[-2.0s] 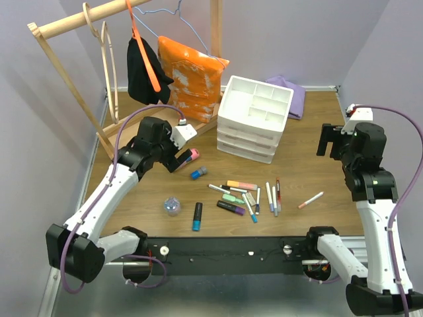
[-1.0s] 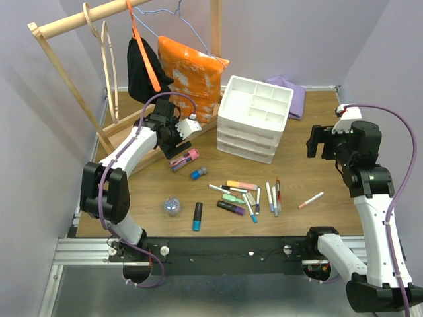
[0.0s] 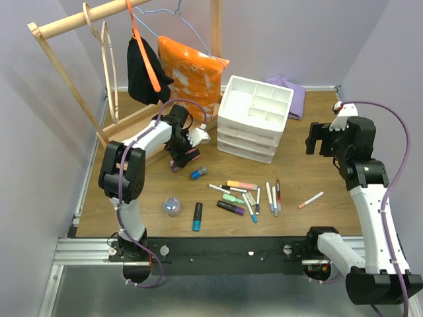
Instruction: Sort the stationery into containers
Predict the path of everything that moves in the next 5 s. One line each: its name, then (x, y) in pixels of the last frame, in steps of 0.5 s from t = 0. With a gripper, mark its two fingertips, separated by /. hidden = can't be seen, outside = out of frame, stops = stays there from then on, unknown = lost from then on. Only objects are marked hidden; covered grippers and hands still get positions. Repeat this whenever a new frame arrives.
pink-capped pen tube: (184, 159) (184, 159) (185, 153) (199, 124) (226, 93) (243, 97) (246, 99) (249, 87) (245, 81) (242, 81) (239, 82)
orange plastic hanger: (143, 50) (143, 50) (143, 50) (138, 50) (130, 49) (138, 52) (138, 52) (130, 49) (131, 50) (134, 51) (137, 51)
robot's left gripper: (177, 154)/(183, 167) (178, 160)/(183, 168) (176, 164)/(181, 173) (194, 124)/(200, 134) (231, 95)/(236, 103) (246, 100)/(250, 107) (251, 101)/(255, 109) (227, 91)/(240, 104) (192, 106)/(208, 117) (190, 111)/(206, 123) (189, 114)/(205, 126)
robot's right gripper: (307, 140)/(332, 139) (308, 140)/(332, 140) (304, 140)/(328, 139) (282, 116)/(297, 112) (253, 100)/(263, 91) (244, 95)/(253, 85) (238, 94)/(242, 90) (239, 86)/(245, 80) (236, 78)/(243, 71) (228, 81)/(234, 74) (227, 80)/(234, 73)

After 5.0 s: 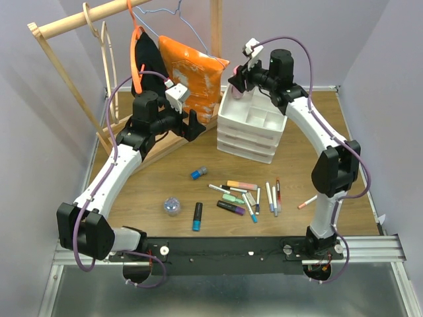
beige wooden hanger: (107, 66) (107, 66) (107, 67) (112, 72) (118, 75) (113, 75) (100, 74) (105, 74) (104, 74) (109, 74) (110, 73)
orange plastic hanger: (137, 52) (139, 52) (149, 54) (152, 58) (153, 63) (146, 62) (138, 57) (143, 53) (141, 52) (145, 54) (145, 53)
black garment: (149, 69) (149, 70) (145, 69) (148, 71) (152, 73) (145, 75) (130, 76) (132, 78) (129, 77) (134, 79) (135, 82)
blue wire hanger: (177, 32) (177, 32) (177, 32) (182, 36) (185, 39) (181, 38) (172, 34) stops
robot's left gripper: (189, 115)/(205, 127) (189, 118)/(205, 131) (188, 142)/(202, 158) (186, 153)/(198, 168) (178, 152)/(189, 171) (164, 139)/(177, 158) (167, 126)/(182, 143) (166, 122)/(182, 135) (164, 123)/(180, 135) (166, 118)/(183, 132) (169, 113)/(186, 128)
robot's right gripper: (227, 80)/(235, 73) (230, 80)/(240, 69) (261, 101)/(277, 91) (275, 153)/(286, 140) (272, 152)/(281, 139) (261, 144)/(270, 131) (259, 136)/(270, 125) (258, 135)/(268, 124) (256, 136)/(266, 125) (254, 134)/(264, 123) (254, 133)/(264, 122)

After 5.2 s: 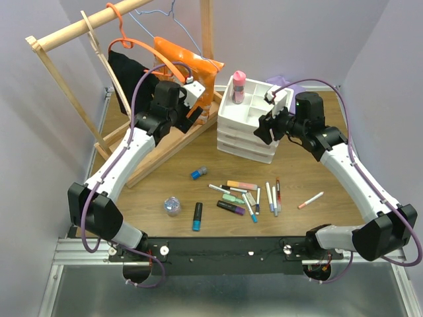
clear jar of paper clips: (172, 206) (172, 206) (172, 206) (172, 206) (172, 206) (172, 206) (172, 206) (174, 200) (198, 148) (222, 95) (236, 77)
robot's left gripper: (169, 105)/(187, 119) (176, 107)/(194, 123) (176, 130)/(190, 148) (158, 176)/(160, 201) (168, 194)/(167, 217) (172, 191)/(173, 212) (172, 192)/(173, 211) (174, 191)/(175, 205) (201, 140)/(205, 156) (222, 73)/(232, 90) (232, 69)/(242, 84)
robot's right gripper: (254, 132)/(264, 122) (254, 132)/(264, 121) (254, 137)/(265, 126) (251, 149)/(258, 138) (250, 144)/(258, 134) (250, 147)/(258, 138) (252, 154)/(260, 145) (254, 151)/(263, 143) (268, 101)/(278, 100) (267, 73)/(268, 80) (266, 73)/(262, 82)

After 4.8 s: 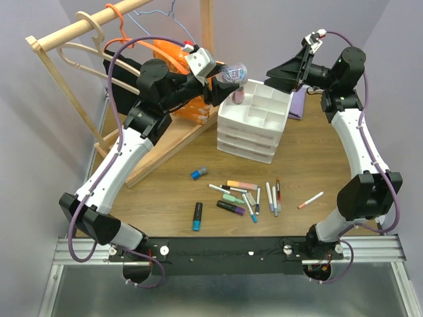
clear jar of paper clips: (233, 75) (240, 79) (245, 82) (245, 83) (248, 84) (250, 85) (249, 90) (250, 73) (236, 91) (229, 100) hidden
robot's left gripper: (228, 67)/(239, 83) (235, 71)/(244, 87) (242, 74)/(250, 90) (242, 75)/(251, 91) (246, 77)/(254, 92) (247, 77)/(256, 92) (236, 78)/(251, 102) (209, 102)/(224, 131) (204, 152)/(209, 179) stops
robot's right gripper: (267, 74)/(264, 82) (260, 75)/(255, 83) (252, 79)/(248, 86) (251, 80)/(248, 87) (251, 82)/(247, 90) (252, 84)/(249, 91) (254, 89)/(251, 92) (252, 73)/(253, 72) (241, 90)/(250, 81) (229, 106)/(235, 91) (234, 111)/(239, 96)

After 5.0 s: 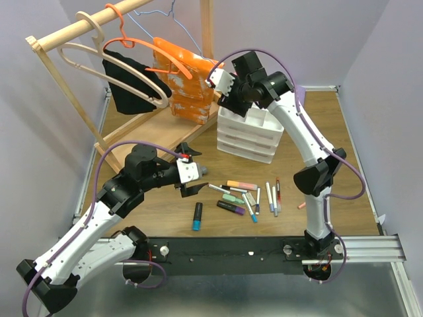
blue and grey glue stick: (198, 173) (198, 173) (198, 173) (198, 173) (198, 173) hidden hidden hidden (208, 175) (223, 168) (230, 152)
beige wooden hanger: (112, 68) (112, 68) (112, 68) (112, 68) (112, 68) (112, 68) (112, 68) (112, 68) (112, 68) (110, 63) (94, 75)
robot's left gripper: (203, 155)/(209, 182) (203, 156)/(209, 182) (204, 156)/(210, 183) (201, 158)/(208, 184) (193, 173)/(201, 190) (191, 176)/(198, 188) (195, 171)/(202, 181) (194, 173)/(198, 177) (205, 176)/(207, 180) (220, 168)/(221, 172) (228, 154)/(230, 156)
robot's right gripper: (234, 111)/(239, 96) (233, 113)/(239, 98) (231, 115)/(240, 96) (235, 122)/(248, 104) (239, 150)/(248, 138) (244, 150)/(249, 139) (248, 153)/(253, 143) (248, 152)/(253, 141) (252, 157)/(256, 145) (257, 152)/(258, 137) (245, 149)/(242, 136)

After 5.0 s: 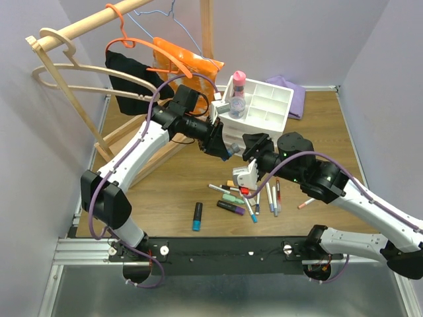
blue and grey glue stick: (230, 152) (233, 152) (233, 153) (244, 148) (253, 133) (254, 121) (254, 117) (256, 114) (254, 114) (254, 116) (254, 118)
beige wooden hanger: (94, 75) (86, 84) (77, 90) (79, 91) (82, 89) (85, 86) (86, 84) stops
orange plastic hanger: (147, 51) (147, 51) (146, 51) (144, 52) (132, 56) (123, 61) (136, 58) (145, 54) (143, 52) (150, 48) (148, 49)
black garment: (136, 83) (136, 83) (134, 82) (140, 84) (137, 79) (128, 72) (132, 79) (138, 81) (132, 79) (139, 83) (134, 82)
robot's left gripper: (228, 154)/(230, 156) (231, 151)/(233, 154) (231, 152)/(233, 154) (224, 147)/(229, 158) (218, 136)/(226, 156) (228, 118)/(239, 133) (226, 111)/(239, 126) (231, 101)/(244, 118) (232, 98)/(246, 114) stops
robot's right gripper: (245, 149)/(242, 136) (236, 156)/(232, 144) (233, 151)/(231, 149) (242, 147)/(242, 146) (262, 123)/(263, 122) (255, 120)/(256, 119) (256, 116)/(257, 115) (255, 113)/(256, 113) (252, 114)/(254, 113) (248, 116)/(257, 112) (253, 113)/(263, 109)

